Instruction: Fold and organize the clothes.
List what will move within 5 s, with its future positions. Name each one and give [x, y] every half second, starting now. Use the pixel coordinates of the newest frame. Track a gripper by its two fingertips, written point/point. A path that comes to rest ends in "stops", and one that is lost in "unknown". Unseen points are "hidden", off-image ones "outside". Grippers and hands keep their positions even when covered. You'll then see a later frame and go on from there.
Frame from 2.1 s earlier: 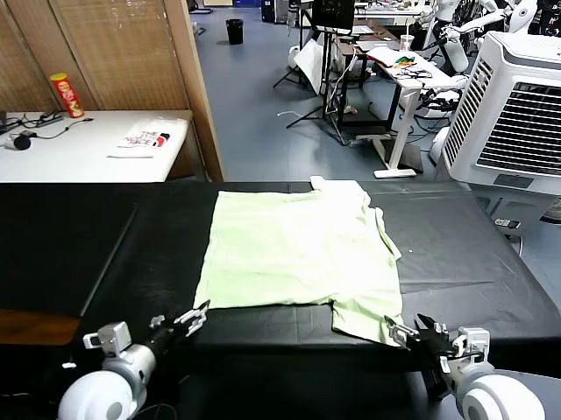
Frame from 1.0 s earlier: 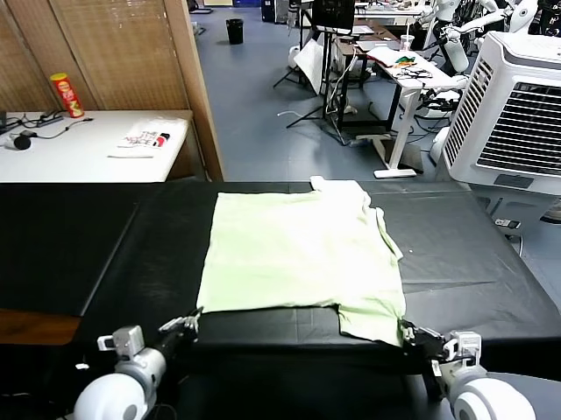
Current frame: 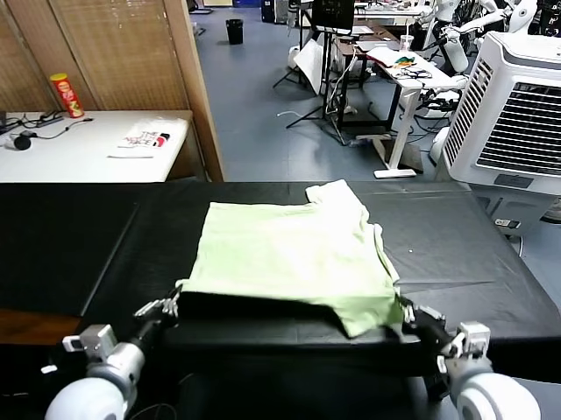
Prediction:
light green shirt: [297, 253] [293, 249] [288, 245] [285, 242] [286, 242] [287, 242] [286, 245] [286, 255] [288, 268] stops
robot's left gripper: [182, 283]/[185, 283] [185, 265]/[188, 265] [183, 261]/[186, 261] [185, 256]/[190, 256] [172, 264]/[203, 262] [178, 277]/[206, 274] [189, 277]/[192, 277] [186, 290]/[188, 290] [182, 306]/[185, 306] [161, 309]/[195, 309] [163, 273]/[196, 271]
robot's right gripper: [399, 275]/[396, 275] [386, 255]/[384, 255] [373, 257]/[371, 257] [381, 259]/[363, 259] [396, 276]/[366, 280] [383, 284]/[368, 286] [378, 285]/[376, 286] [389, 305]/[387, 306] [390, 321]/[381, 322] [407, 316]/[373, 320] [408, 256]/[375, 260]

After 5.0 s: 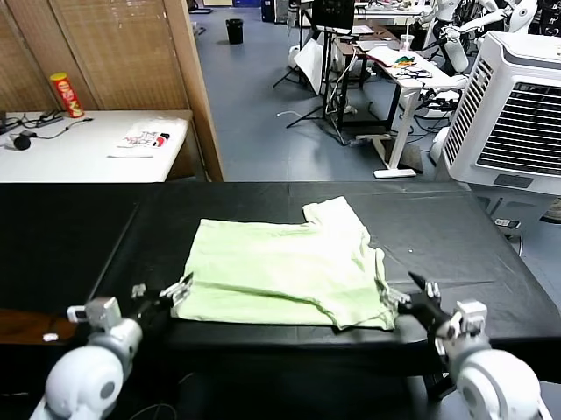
light green shirt: [288, 271] [288, 271] [288, 271] [288, 271] [288, 271] [288, 271] [287, 270] [286, 269] [286, 274] [286, 280] [286, 286]
robot's left gripper: [163, 273]/[196, 271] [167, 230]/[196, 228] [183, 217]/[209, 215] [186, 218]/[211, 216] [191, 224]/[216, 222] [203, 226]/[208, 225] [204, 224]/[206, 224] [198, 217]/[200, 217] [185, 228]/[187, 228] [183, 253]/[185, 253] [177, 262]/[180, 262]
robot's right gripper: [408, 256]/[375, 260] [393, 213]/[365, 214] [377, 209]/[351, 209] [370, 208]/[345, 210] [367, 211]/[343, 212] [355, 213]/[345, 214] [350, 212]/[349, 212] [359, 205]/[357, 205] [365, 222]/[363, 222] [376, 239]/[374, 239] [373, 257]/[371, 258]

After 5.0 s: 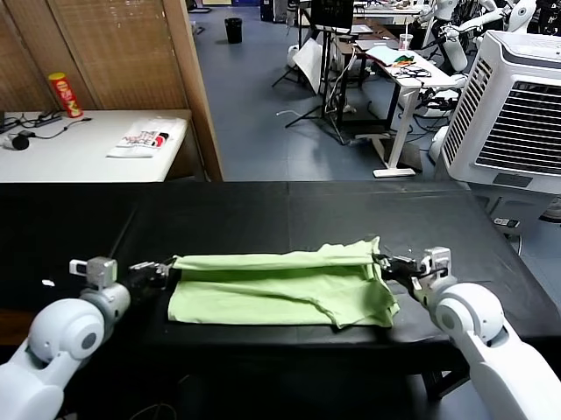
light green shirt: [286, 286] [286, 288] [286, 289] [286, 289] [286, 289] [286, 289] [285, 288] [283, 287] [282, 287] [280, 286] [273, 285]
robot's left gripper: [177, 262]/[180, 262] [176, 274]/[178, 275] [179, 286]/[182, 287] [170, 287]/[189, 291] [163, 256]/[194, 258] [175, 266]/[204, 264] [188, 266]/[197, 265] [189, 261]/[192, 261] [176, 254]/[192, 253] [160, 263]/[189, 262] [169, 284]/[198, 282]
robot's right gripper: [373, 257]/[371, 258] [374, 271]/[372, 271] [375, 273]/[373, 273] [392, 266]/[369, 270] [395, 243]/[366, 245] [376, 245]/[350, 247] [369, 249]/[359, 250] [369, 252]/[366, 252] [387, 250]/[360, 251] [401, 244]/[370, 245] [406, 244]/[374, 244]

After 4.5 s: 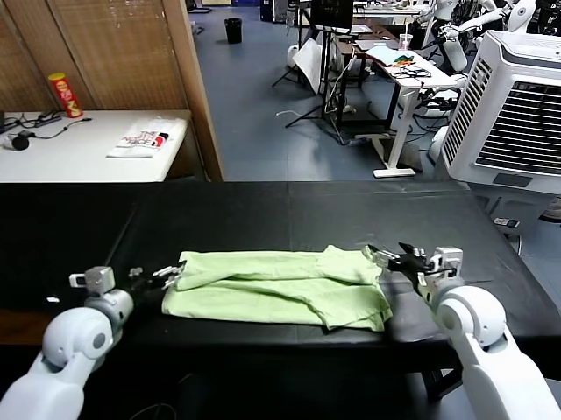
light green shirt: [280, 286] [273, 285] [266, 285] [255, 283] [238, 279] [227, 276] [233, 277] [235, 279] [237, 280] [238, 280] [242, 278]
robot's left gripper: [160, 263]/[189, 262] [169, 284]/[198, 282] [184, 285]/[191, 285] [131, 261]/[134, 262] [120, 256]/[124, 257] [214, 257]/[218, 258] [250, 264]/[253, 264] [266, 269]/[270, 269] [248, 252]/[281, 256] [200, 261]/[234, 264] [190, 262]/[224, 264]
robot's right gripper: [401, 244]/[370, 245] [406, 244]/[374, 244] [409, 243]/[377, 244] [415, 243]/[383, 243] [416, 248]/[383, 248] [424, 255]/[390, 255] [420, 258]/[387, 258] [412, 259]/[379, 259] [365, 249]/[336, 255] [306, 242]/[280, 253] [289, 250]/[284, 252]

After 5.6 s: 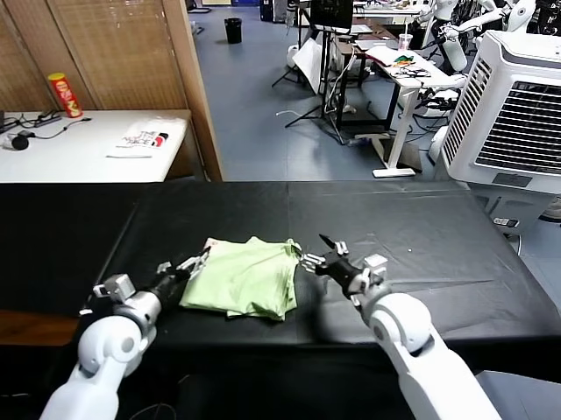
light green shirt: [243, 277] [243, 277] [232, 276] [209, 273] [154, 269] [128, 259] [210, 276] [228, 281] [228, 281] [230, 279] [243, 273]
robot's left gripper: [188, 254]/[214, 249] [192, 267]/[211, 257] [204, 267]/[207, 266] [173, 267]/[176, 266] [113, 251]/[116, 250] [112, 231]/[116, 231] [246, 255]/[253, 257] [238, 248]/[272, 258] [216, 256]/[250, 264] [204, 262]/[238, 268] [198, 263]/[233, 269]
robot's right gripper: [318, 236]/[291, 245] [327, 241]/[298, 251] [329, 241]/[299, 251] [343, 247]/[313, 255] [346, 251]/[316, 259] [345, 257]/[314, 264] [342, 268]/[312, 275] [325, 272]/[297, 276] [303, 264]/[286, 263] [290, 261]/[281, 259] [298, 240]/[296, 240]

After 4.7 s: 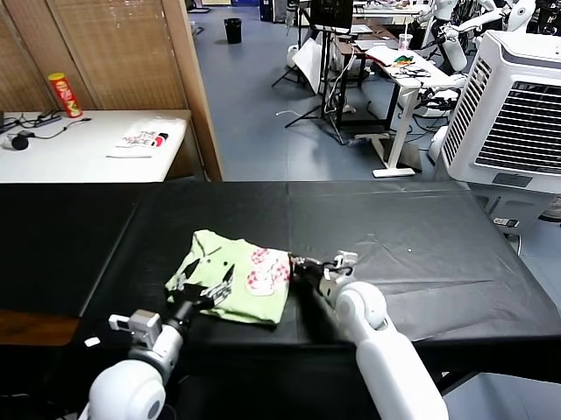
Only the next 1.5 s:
light green shirt: [231, 278] [251, 270] stops
robot's left gripper: [203, 262]/[237, 268] [193, 268]/[228, 273] [177, 279]/[213, 282] [151, 308]/[191, 309]
robot's right gripper: [289, 256]/[287, 255] [313, 239]/[304, 240] [375, 257]/[341, 265] [412, 302]/[370, 308]

